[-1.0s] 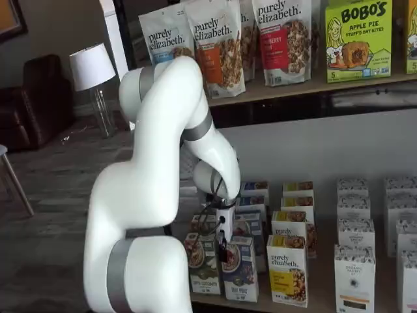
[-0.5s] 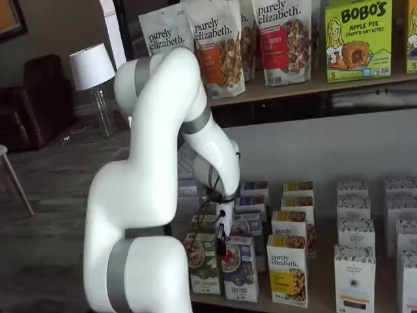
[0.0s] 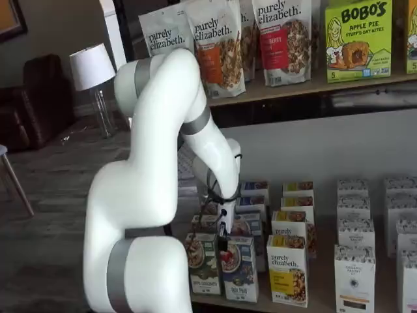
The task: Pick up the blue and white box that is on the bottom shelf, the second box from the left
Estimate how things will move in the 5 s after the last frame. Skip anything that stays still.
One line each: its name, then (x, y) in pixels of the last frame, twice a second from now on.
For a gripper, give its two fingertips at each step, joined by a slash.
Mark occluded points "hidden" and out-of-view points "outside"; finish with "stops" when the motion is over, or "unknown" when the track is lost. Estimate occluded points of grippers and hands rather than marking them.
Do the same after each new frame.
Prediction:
gripper: (223, 248)/(228, 226) (226, 247)/(231, 226) (230, 248)/(234, 227) (233, 249)/(237, 228) (233, 251)/(237, 231) (231, 254)/(236, 234) (233, 255)/(237, 235) (235, 257)/(239, 237) (236, 257)/(239, 241) stops

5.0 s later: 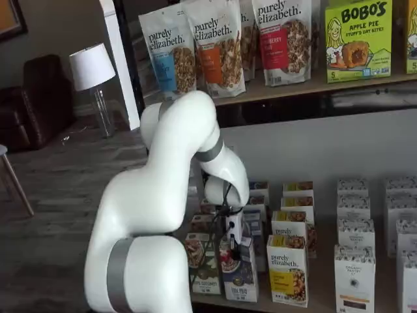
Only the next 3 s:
blue and white Flax Plus box: (239, 269) (236, 270) (232, 272) (228, 275) (223, 274) (216, 271) (210, 268)
gripper: (236, 255)/(238, 243) (231, 256)/(234, 244) (227, 259)/(230, 246) (222, 263)/(225, 250) (218, 261)/(221, 248) (208, 256)/(212, 244) (203, 248)/(207, 236)

